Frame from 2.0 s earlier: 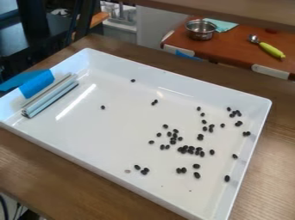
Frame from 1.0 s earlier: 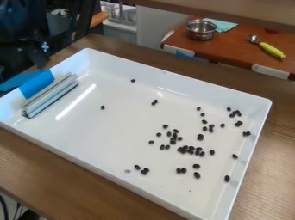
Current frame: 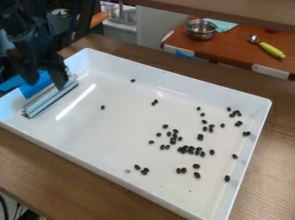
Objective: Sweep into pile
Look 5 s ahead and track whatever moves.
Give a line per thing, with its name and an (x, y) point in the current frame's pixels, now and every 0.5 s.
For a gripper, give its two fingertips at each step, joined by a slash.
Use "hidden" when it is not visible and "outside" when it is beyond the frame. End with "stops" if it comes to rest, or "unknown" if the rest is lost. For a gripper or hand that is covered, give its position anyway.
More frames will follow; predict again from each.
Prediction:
silver aluminium bar: (50, 95) (51, 96) (54, 99) (71, 104) (102, 114) (135, 125) (174, 139) (205, 149) (183, 102) (130, 110) (115, 121)
black beans: (192, 139) (192, 139) (192, 139) (192, 139) (192, 139) (193, 140) (202, 141) (213, 144) stops
black robot gripper: (32, 85)/(61, 90) (37, 91)/(57, 96) (42, 96)/(57, 101) (59, 102)/(74, 106) (92, 111)/(107, 116) (126, 121)/(142, 126) (166, 136)/(184, 141) (196, 144)/(216, 149) (173, 98)/(192, 103) (117, 107)/(132, 113) (100, 120)/(113, 127)

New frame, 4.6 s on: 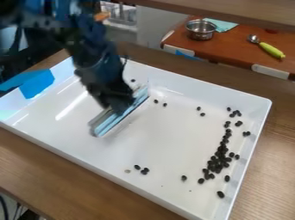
silver aluminium bar: (120, 111) (117, 125) (130, 142) (147, 146) (178, 157) (180, 143) (153, 119) (123, 96) (93, 73) (106, 81) (116, 88)
black robot gripper: (106, 109)/(120, 115) (103, 123)/(116, 131) (117, 141)/(132, 150) (134, 145)/(151, 153) (166, 154)/(185, 161) (169, 138)/(188, 144) (142, 115)/(159, 120) (111, 93)/(127, 98) (81, 72)/(94, 76) (96, 79)/(109, 84) (107, 86)/(121, 90)

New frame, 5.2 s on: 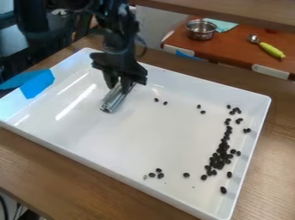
silver aluminium bar: (120, 91) (142, 106) (166, 115) (191, 124) (200, 117) (173, 89) (138, 96) (146, 134) (150, 145) (158, 149) (185, 148)
black beans: (216, 143) (217, 144) (218, 144) (220, 145) (222, 145) (222, 146) (222, 146) (222, 146) (223, 144) (224, 141) (226, 142)
black robot gripper: (111, 89)/(125, 93) (135, 103)/(150, 108) (158, 111)/(174, 116) (183, 120)/(200, 125) (192, 114)/(209, 118) (163, 86)/(180, 90) (124, 94)/(142, 98) (135, 132)/(154, 134) (140, 142)/(159, 145) (150, 146)/(169, 148) (176, 146)/(196, 147)

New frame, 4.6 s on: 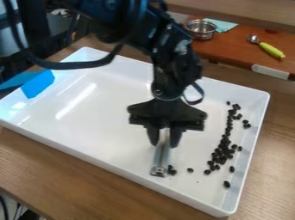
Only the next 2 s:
silver aluminium bar: (163, 148) (191, 148) (206, 142) (135, 93) (87, 75)
black robot gripper: (154, 146)/(174, 147) (181, 146)/(202, 147) (196, 140)/(216, 140) (126, 93)/(144, 93) (76, 74)/(91, 76)

